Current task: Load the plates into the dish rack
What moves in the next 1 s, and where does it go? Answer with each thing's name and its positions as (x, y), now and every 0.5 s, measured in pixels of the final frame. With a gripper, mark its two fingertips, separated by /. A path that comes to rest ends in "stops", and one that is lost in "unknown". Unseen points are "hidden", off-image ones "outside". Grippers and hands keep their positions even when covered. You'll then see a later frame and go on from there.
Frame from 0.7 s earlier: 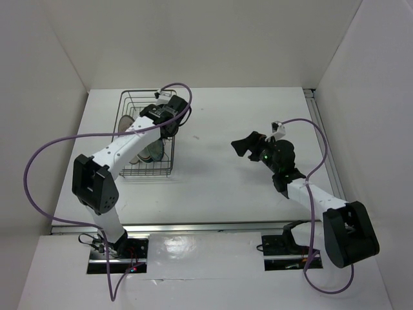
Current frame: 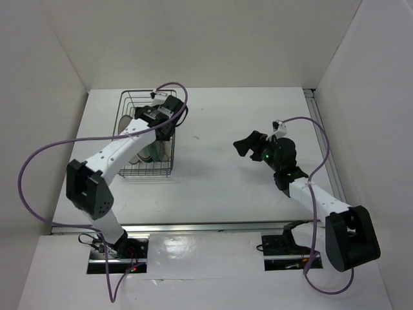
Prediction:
robot's left gripper: (134, 133)/(155, 135) (113, 122)/(140, 119) (106, 138)/(130, 134)
robot's right gripper: (235, 142)/(250, 145) (256, 120)/(279, 124) (288, 116)/(316, 124)

